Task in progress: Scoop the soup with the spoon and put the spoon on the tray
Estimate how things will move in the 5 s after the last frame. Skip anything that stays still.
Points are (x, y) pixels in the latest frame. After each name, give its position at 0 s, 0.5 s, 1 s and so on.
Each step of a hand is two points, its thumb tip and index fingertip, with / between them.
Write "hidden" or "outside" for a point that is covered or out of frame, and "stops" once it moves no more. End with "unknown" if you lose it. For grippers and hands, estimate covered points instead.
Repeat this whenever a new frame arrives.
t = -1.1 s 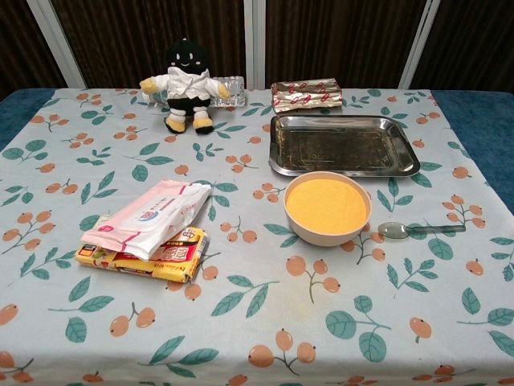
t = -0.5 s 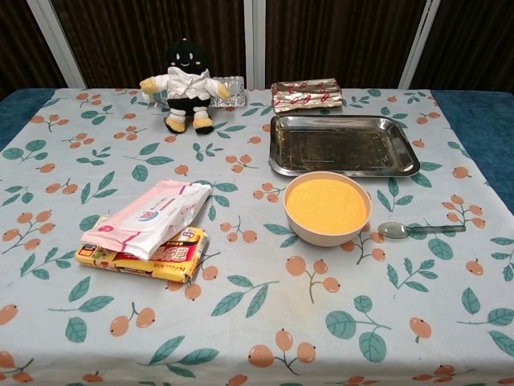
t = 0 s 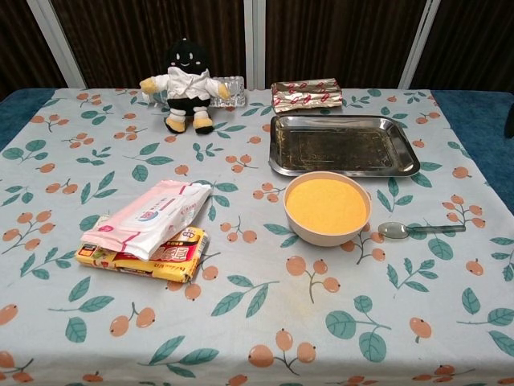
translucent plastic spoon: (418, 230) (418, 230) (418, 230) (418, 230) (425, 214) (422, 180) (369, 143) (340, 164) (326, 184) (336, 171) (334, 165)
five-fingered robot hand: (512, 171)/(508, 137) (464, 224)/(448, 199) (438, 236)/(427, 220) (432, 235)/(425, 225) (436, 217)/(428, 209) (432, 178)/(424, 173) (379, 131)/(371, 130) (348, 147)/(338, 148) (334, 166)/(323, 166) (348, 154)/(337, 154) (342, 146)/(331, 146)

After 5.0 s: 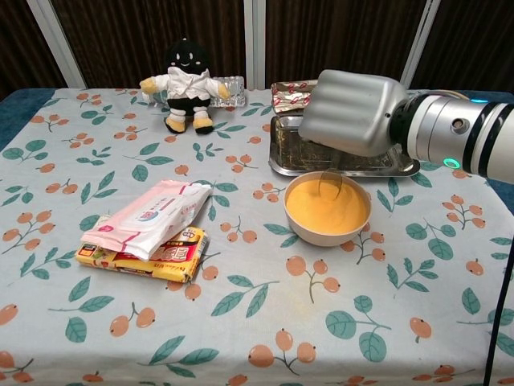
translucent plastic spoon: (334, 165) (328, 190) (335, 178) (334, 170) (332, 164) (330, 157) (331, 163) (342, 147) (348, 129) (353, 134) (349, 146)
five-fingered robot hand: (342, 146)/(331, 146) (336, 174)/(324, 172) (347, 169)/(337, 164) (346, 155)/(335, 153) (340, 148)/(328, 146) (338, 138)/(326, 136) (339, 147)/(327, 145) (352, 133)/(341, 129) (362, 121)/(354, 116) (369, 130)/(362, 122) (377, 139)/(368, 120)

